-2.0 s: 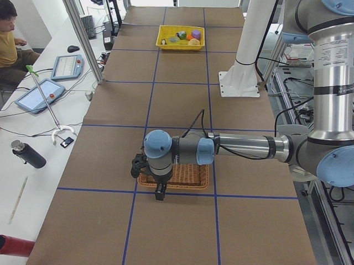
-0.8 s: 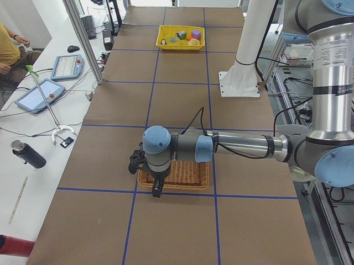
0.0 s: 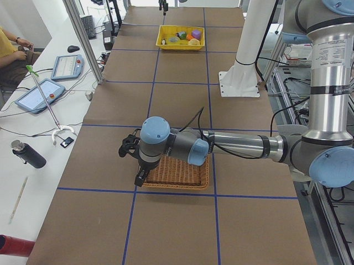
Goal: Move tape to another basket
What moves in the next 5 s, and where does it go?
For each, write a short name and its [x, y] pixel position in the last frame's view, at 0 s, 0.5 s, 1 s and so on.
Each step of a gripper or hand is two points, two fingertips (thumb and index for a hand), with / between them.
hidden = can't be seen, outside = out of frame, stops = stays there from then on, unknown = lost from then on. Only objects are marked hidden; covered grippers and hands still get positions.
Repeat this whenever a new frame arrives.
yellow tape roll: [173, 40] [173, 40] [173, 40] [173, 40] [173, 40] [173, 40] [171, 35] [170, 31] [167, 30] [164, 34] [161, 38]
hand on the left: [25, 52]/[27, 56] [30, 56]/[32, 59] [35, 58]/[37, 61] [37, 53]/[39, 56] [50, 47]/[52, 50] [64, 40]/[66, 43] stops
hand on the right: [29, 45]/[32, 49] [32, 51]/[35, 53] [35, 55]/[39, 57] [34, 49]/[37, 52] [47, 43]/[51, 46] [62, 38]/[66, 41] stops
robot's left gripper: [142, 183]/[151, 165] [137, 180]/[148, 162] [136, 179]/[147, 162] [136, 179]/[147, 162] [137, 180]/[147, 162] [137, 180]/[148, 163] [137, 181]/[148, 163] [137, 180]/[147, 162] [133, 176]/[145, 159] [126, 157]/[137, 141] [128, 121]/[137, 106]
robot's right gripper: [165, 16]/[161, 11] [167, 26]/[163, 22] [171, 34]/[167, 30] [173, 38]/[168, 34] [174, 40]/[169, 36] [173, 41]/[170, 38] [172, 40]/[170, 39] [168, 32]/[167, 31] [164, 28]/[162, 27] [159, 30]/[158, 29] [158, 35]/[158, 34]

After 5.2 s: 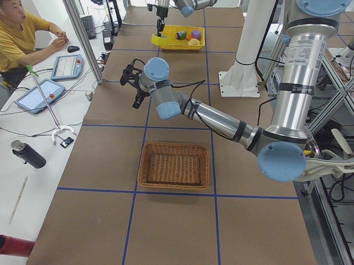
yellow tape roll: [159, 40] hidden hidden hidden hidden hidden [177, 61] [177, 61] [177, 61] [177, 61] [176, 64]
robot's left gripper: [134, 106]/[142, 91] [152, 78]/[158, 63] [162, 67]/[168, 52] [169, 66]/[175, 52] [170, 66]/[176, 52] [170, 67]/[176, 53] [170, 67]/[176, 53] [170, 67]/[176, 54] [172, 65]/[175, 57] stops
robot's right gripper: [159, 38]/[159, 37] [162, 47]/[161, 46] [166, 53]/[165, 53] [170, 56]/[169, 56] [172, 59]/[171, 59] [174, 60]/[173, 60] [174, 60]/[173, 60] [174, 59]/[173, 59] [173, 56]/[170, 57] [174, 55]/[171, 56] [177, 51]/[174, 52]

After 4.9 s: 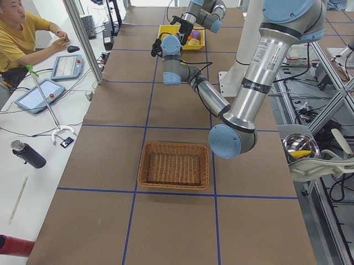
yellow tape roll: [177, 62] [172, 71] [167, 80] [162, 89] [165, 109] [169, 129] [173, 150] [171, 157] [168, 160] [166, 163] hidden
robot's left gripper: [171, 66]/[175, 58] [169, 70]/[172, 62] [165, 78]/[168, 70] [160, 95]/[163, 86] [161, 121]/[165, 112] [172, 144]/[175, 134] [171, 159]/[173, 149] [167, 161]/[169, 148] [164, 163]/[168, 146] [156, 165]/[160, 147] [145, 180]/[152, 162]
robot's right gripper: [178, 53]/[175, 53] [166, 44]/[164, 44] [152, 37]/[152, 33] [151, 31]/[151, 27] [153, 28]/[153, 23] [160, 19]/[158, 13] [165, 9]/[163, 3] [167, 7]/[165, 2] stops

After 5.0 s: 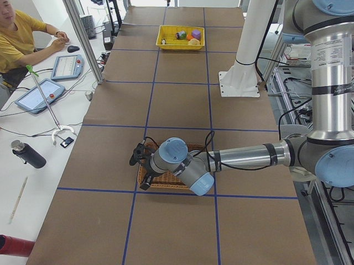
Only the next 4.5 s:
hand on the left: [63, 38]/[65, 41] [60, 38]/[63, 41] [59, 38]/[62, 41] [59, 38]/[62, 41] [59, 37]/[62, 41] [57, 37]/[60, 40] [55, 36]/[58, 39] [55, 35]/[58, 38] [56, 34]/[59, 37] [58, 33]/[61, 36]
hand on the right: [62, 36]/[68, 41] [46, 44]/[52, 46] [38, 45]/[44, 46] [35, 41]/[40, 43] [33, 38]/[37, 41] [38, 38]/[44, 40] [44, 38]/[51, 39] [50, 37]/[56, 39] [54, 37]/[60, 39] [59, 36]/[63, 40]
robot's left gripper: [144, 182]/[151, 164] [136, 196]/[147, 178] [145, 206]/[152, 186] [150, 203]/[156, 182] [152, 201]/[158, 181] stops

